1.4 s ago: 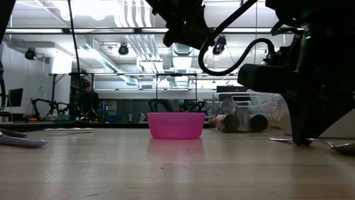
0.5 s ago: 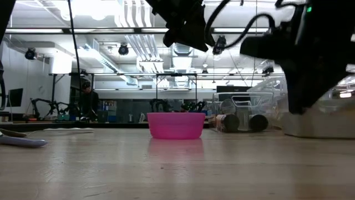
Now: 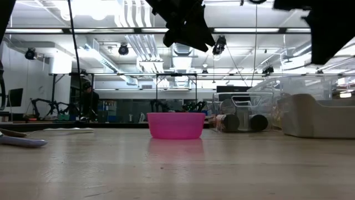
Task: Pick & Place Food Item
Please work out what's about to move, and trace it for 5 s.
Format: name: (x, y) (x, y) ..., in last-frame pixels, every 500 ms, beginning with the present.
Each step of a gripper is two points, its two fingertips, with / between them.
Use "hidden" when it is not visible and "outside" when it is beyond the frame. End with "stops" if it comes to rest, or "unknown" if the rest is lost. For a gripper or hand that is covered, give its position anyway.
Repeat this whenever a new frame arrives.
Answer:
robot's right gripper: (316, 66)/(318, 66) (337, 50)/(337, 50) (338, 88)/(337, 87) (338, 109)/(338, 108) (333, 103)/(333, 102) (327, 100)/(327, 100) (327, 111)/(327, 110) (326, 115)/(326, 109) (313, 97)/(317, 94) (276, 66)/(280, 66) (248, 69)/(250, 71)

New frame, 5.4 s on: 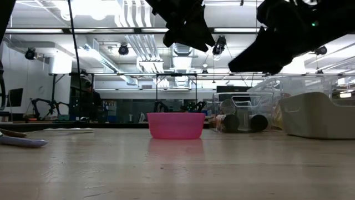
robot's left gripper: (206, 50)/(212, 45) (206, 50)/(212, 45) (206, 50)/(212, 45) (206, 50)/(212, 45) (205, 51)/(211, 46) (134, 70)/(141, 68) (76, 71)/(83, 74) (40, 99)/(48, 103) (29, 125)/(37, 127) (34, 136)/(41, 138) (40, 137)/(41, 137)
robot's right gripper: (229, 67)/(231, 70) (229, 60)/(229, 63) stops

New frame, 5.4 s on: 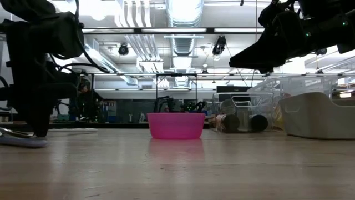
metal spoon: (47, 132) (64, 120) (90, 102) (146, 56) (162, 31) stops
robot's left gripper: (42, 135)/(44, 136) (58, 127)/(59, 127) (98, 102)/(99, 102) (146, 64)/(147, 63) (162, 38)/(162, 37) stops

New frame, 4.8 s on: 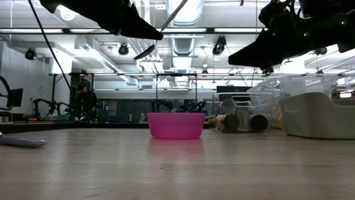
metal spoon: (163, 29) (163, 29) (163, 29) (163, 29) (163, 29) (163, 29) (159, 33) (158, 36) (157, 38) stops
robot's left gripper: (162, 37)/(162, 37) (162, 37)/(162, 37) (162, 37)/(162, 37) (162, 37)/(162, 37) (162, 37)/(162, 37) (162, 37)/(162, 37) (159, 41)/(159, 41) (154, 47)/(155, 47) stops
robot's right gripper: (228, 60)/(228, 62) (228, 60)/(228, 62) (228, 57)/(228, 64) (228, 56)/(228, 65) (223, 34)/(225, 53) (221, 30)/(222, 47) (170, 25)/(180, 36) (157, 30)/(174, 36) (158, 21)/(176, 31) (162, 18)/(174, 24) (167, 20)/(171, 22)

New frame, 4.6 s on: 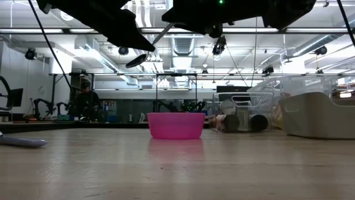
metal spoon: (156, 40) (156, 40) (157, 40) (157, 42) (158, 43) (167, 56) (189, 85) (211, 113) (225, 131) stops
robot's left gripper: (154, 48)/(154, 49) (154, 48)/(154, 48) (155, 46)/(155, 46) (155, 46)/(155, 46) (155, 46)/(155, 46) (156, 44)/(157, 45) (155, 44)/(158, 46) (154, 44)/(158, 47) (144, 46)/(151, 50) (150, 55)/(157, 56) (151, 64)/(156, 63)
robot's right gripper: (163, 18)/(174, 24) (167, 20)/(170, 21) (168, 20)/(171, 22) (168, 20)/(171, 22) (168, 21)/(171, 22) (169, 22)/(171, 24) (169, 22)/(170, 23) (172, 49)/(173, 50) (216, 85)/(217, 85) (225, 100)/(226, 100) (225, 101)/(226, 102)

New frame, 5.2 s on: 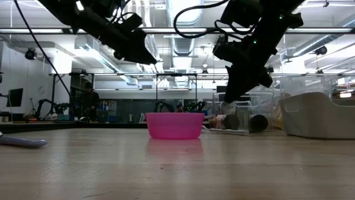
pink plastic bowl: (175, 126) (175, 126) (175, 126) (175, 126) (175, 126) (175, 126) (175, 126) (177, 126) (184, 126) (191, 126) (199, 121)
grey plastic basket: (325, 116) (325, 116) (325, 116) (324, 115) (323, 115) (320, 116) stops
robot's left gripper: (151, 64)/(156, 63) (149, 67)/(154, 66) (149, 67)/(154, 66) (148, 68)/(154, 68) (148, 68)/(153, 68) (147, 70)/(152, 70) (147, 70)/(152, 70) (146, 71)/(151, 71) stops
robot's right gripper: (225, 101)/(226, 102) (225, 101)/(226, 102) (225, 98)/(227, 99) (232, 104)/(239, 106) (229, 109)/(240, 111) (219, 117)/(231, 115) (215, 104)/(226, 104) (204, 101)/(218, 103) (212, 129)/(226, 125) (213, 121)/(227, 117) (214, 132)/(228, 129)

